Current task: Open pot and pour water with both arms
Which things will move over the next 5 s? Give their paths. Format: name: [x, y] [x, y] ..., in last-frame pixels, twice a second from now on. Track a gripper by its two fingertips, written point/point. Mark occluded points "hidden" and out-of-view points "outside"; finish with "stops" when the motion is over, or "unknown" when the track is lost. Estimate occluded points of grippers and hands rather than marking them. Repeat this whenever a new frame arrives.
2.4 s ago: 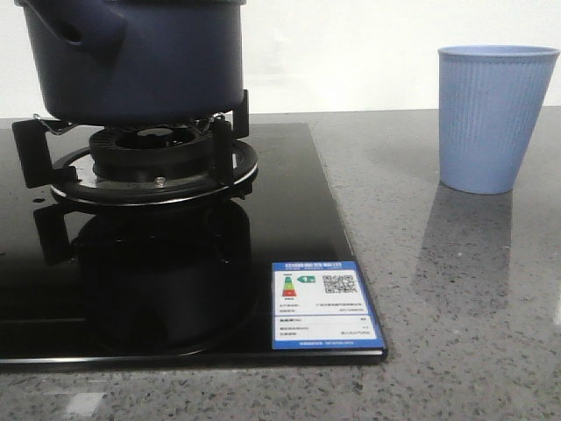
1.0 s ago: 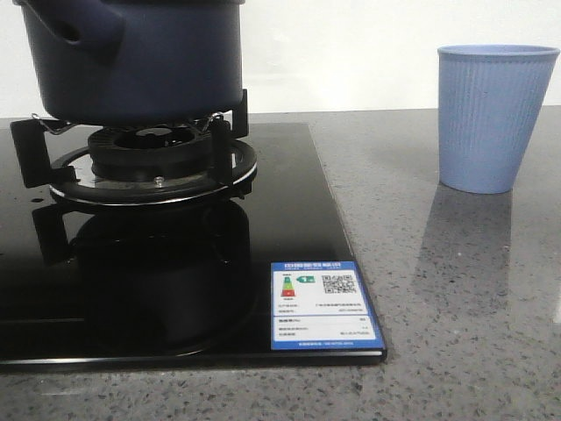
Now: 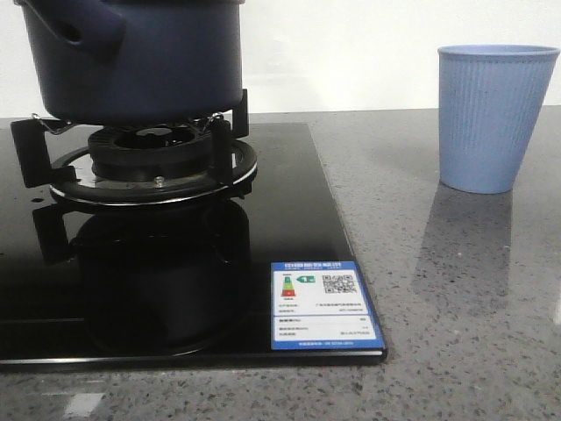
light blue ribbed cup: [491, 118] [491, 118] [491, 118] [491, 118] [491, 118] [479, 116] [458, 112] [454, 111] [455, 111] [448, 83] [425, 14]
right black gripper: outside outside [523, 46]/[558, 43] [488, 90]/[555, 80] [485, 123]/[547, 108] [449, 131]/[513, 115] [422, 121]/[487, 108] [411, 123]/[479, 110] [409, 123]/[474, 111] [405, 92]/[464, 84] [385, 15]/[444, 14]

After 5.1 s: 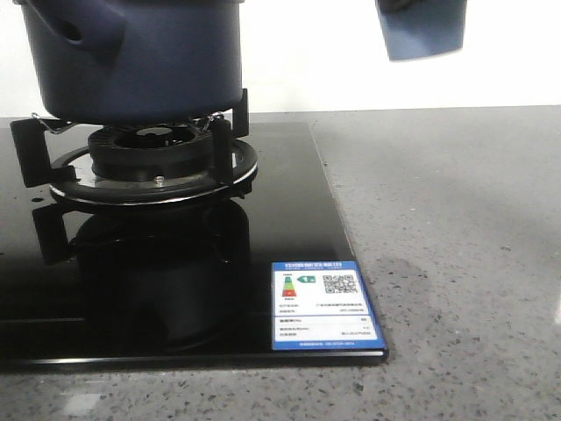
light blue ribbed cup: [421, 0] [343, 0] [285, 0] hidden hidden hidden hidden hidden hidden hidden [485, 39]
right black gripper: [381, 0]/[440, 0] [311, 0]/[365, 0] [261, 0]/[308, 0] outside outside outside outside outside outside outside [441, 51]/[502, 46]

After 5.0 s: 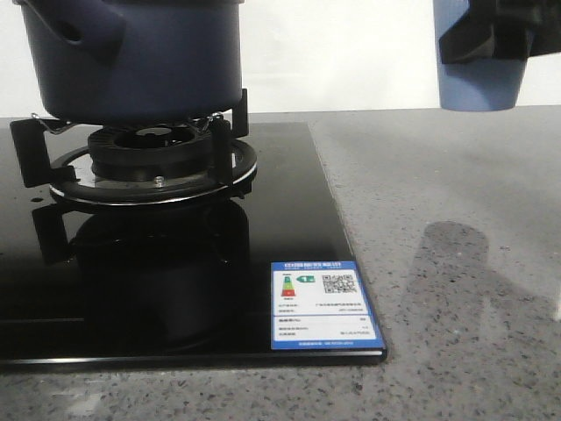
light blue ribbed cup: [485, 39] [455, 91] [450, 104] stops
right black gripper: [441, 51]/[502, 46] [416, 103]/[473, 95] [411, 114]/[472, 105] [425, 114]/[492, 104] [482, 113]/[549, 103] outside outside outside outside outside outside

